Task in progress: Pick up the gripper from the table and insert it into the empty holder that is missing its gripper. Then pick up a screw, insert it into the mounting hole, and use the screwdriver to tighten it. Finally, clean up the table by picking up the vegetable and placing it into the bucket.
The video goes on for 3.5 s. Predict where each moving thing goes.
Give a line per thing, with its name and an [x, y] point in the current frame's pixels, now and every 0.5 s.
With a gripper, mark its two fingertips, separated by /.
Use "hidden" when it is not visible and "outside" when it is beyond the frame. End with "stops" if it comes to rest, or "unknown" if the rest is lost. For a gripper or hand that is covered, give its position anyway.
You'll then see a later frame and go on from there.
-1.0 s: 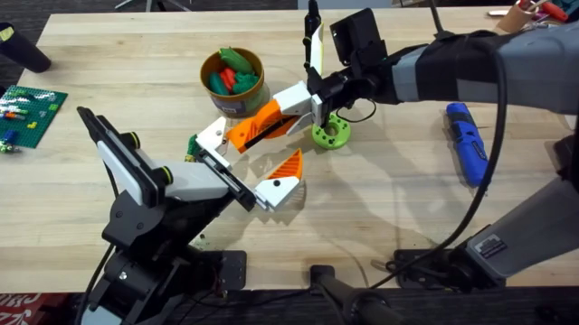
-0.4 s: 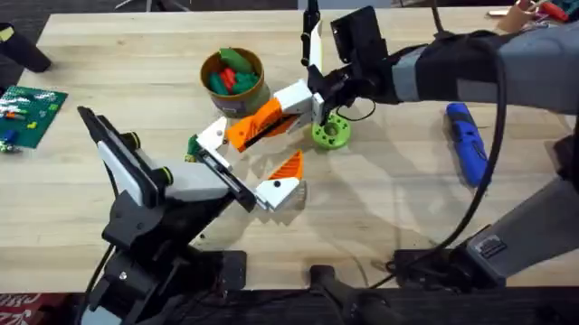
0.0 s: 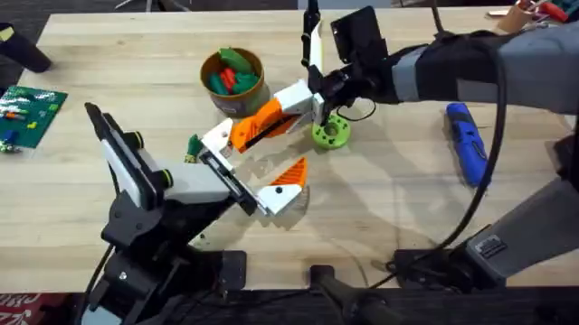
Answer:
orange gripper finger: [250, 130] [241, 139] stops
right gripper: [244, 143]/[250, 145] [233, 152]/[240, 153] [232, 151]/[238, 153] [229, 147]/[235, 149] stops

